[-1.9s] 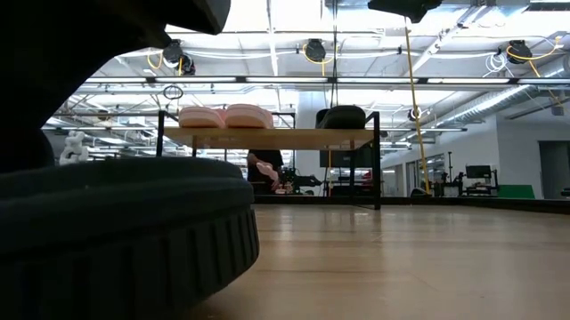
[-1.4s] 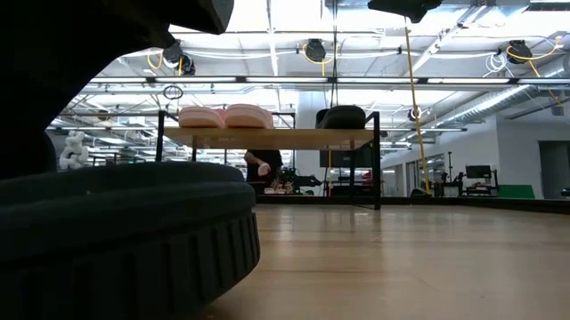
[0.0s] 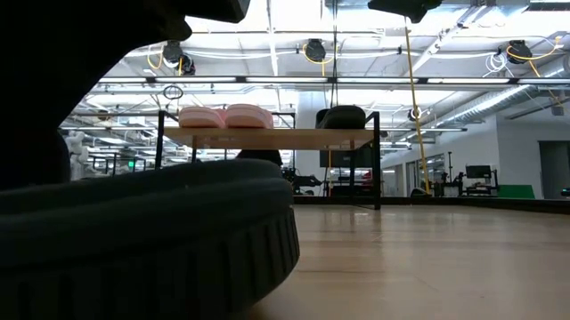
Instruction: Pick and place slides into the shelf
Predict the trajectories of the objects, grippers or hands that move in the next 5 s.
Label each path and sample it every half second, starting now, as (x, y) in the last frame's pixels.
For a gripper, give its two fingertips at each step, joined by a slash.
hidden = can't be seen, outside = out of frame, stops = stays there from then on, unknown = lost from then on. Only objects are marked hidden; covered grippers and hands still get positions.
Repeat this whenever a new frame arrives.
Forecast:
black slide sandal: (120, 244) (133, 241) (129, 236) (107, 228) (101, 212) (105, 191) (110, 170) (115, 126) (148, 79) (204, 37) (243, 18)
robot's left gripper: outside/(3, 168) outside/(36, 170) outside/(50, 171) outside/(73, 172) outside/(56, 168) outside/(64, 163) (20, 145)/(60, 159) (17, 148)/(24, 150) (72, 76)/(72, 76) outside outside
robot's right gripper: outside/(370, 3) outside/(370, 2) outside/(370, 2) outside/(370, 2) outside/(370, 2) outside/(370, 2) outside/(370, 3) outside/(370, 3) outside/(370, 3) outside/(370, 3) (366, 15)/(368, 23)

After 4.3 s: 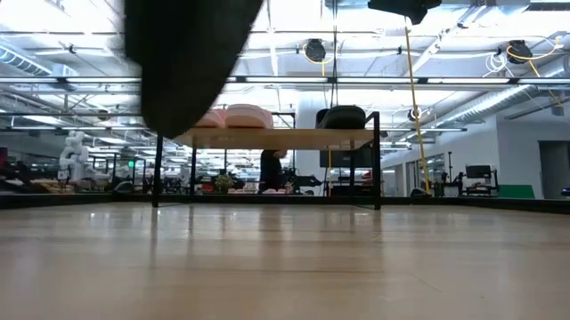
black slide sandal: (189, 44) (227, 26) (259, 13) (266, 28) (285, 50) (296, 79) (296, 89) (296, 101) (296, 108) (296, 112) (296, 116)
robot's left gripper: (172, 4)/(173, 4) outside outside (269, 11)/(269, 11) (291, 31)/(291, 31) (299, 61)/(299, 61) (297, 73)/(297, 73) (295, 85)/(295, 85) (296, 96)/(296, 96) (297, 99)/(297, 99) (300, 108)/(300, 108)
robot's right gripper: outside/(370, 3) (368, 9)/(369, 17) (369, 15)/(376, 22) outside outside (386, 2)/(396, 5) (380, 9)/(391, 12) stops

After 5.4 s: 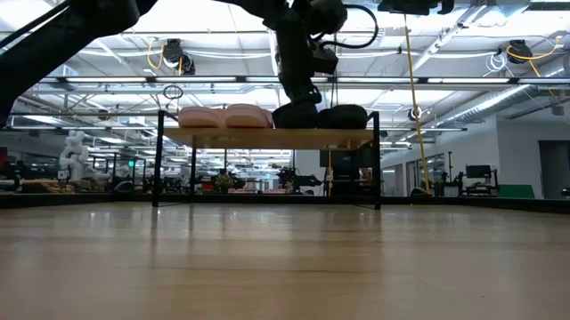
robot's left gripper: (300, 110)/(300, 110) (300, 117)/(300, 117) (302, 119)/(302, 120) (305, 116)/(307, 121) (306, 113)/(309, 120) (307, 111)/(309, 119) (308, 93)/(311, 101) (311, 76)/(313, 84) outside outside outside
robot's right gripper: (380, 9)/(391, 11) (380, 9)/(391, 11) (380, 9)/(391, 11) (380, 9)/(391, 11) (380, 9)/(391, 11) (380, 9)/(391, 11) (380, 12)/(390, 13) (381, 10)/(391, 12) outside outside outside

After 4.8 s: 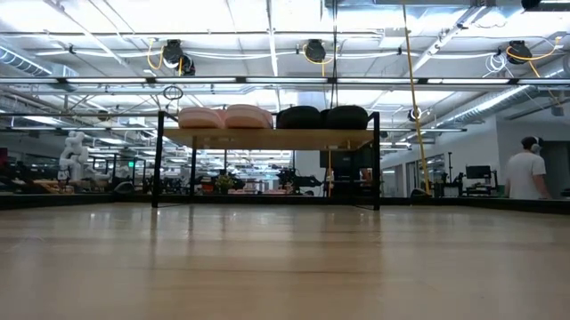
robot's left gripper: outside outside outside (130, 19)/outside (126, 31)/(113, 13) (133, 65)/(122, 49) (136, 72)/(126, 59) (138, 86)/(128, 75) (139, 89)/(129, 76) (139, 87)/(130, 72) (139, 86)/(130, 71)
robot's right gripper: outside outside/(460, 9) outside outside/(463, 0) (450, 14)/(451, 25) (445, 56)/(447, 66) (434, 89)/(436, 97) (433, 105)/(435, 111) (433, 121)/(438, 125) (436, 126)/(433, 134) (435, 111)/(429, 120)

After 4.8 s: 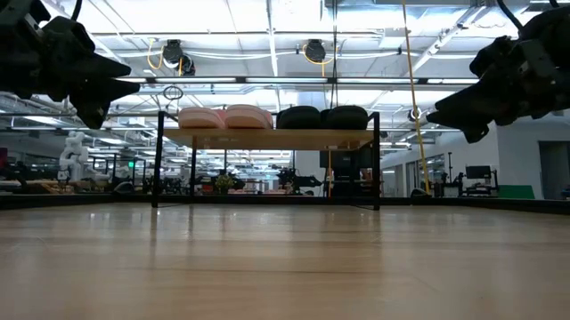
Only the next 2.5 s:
robot's right gripper: (437, 118)/(431, 127) (434, 105)/(427, 115) stops

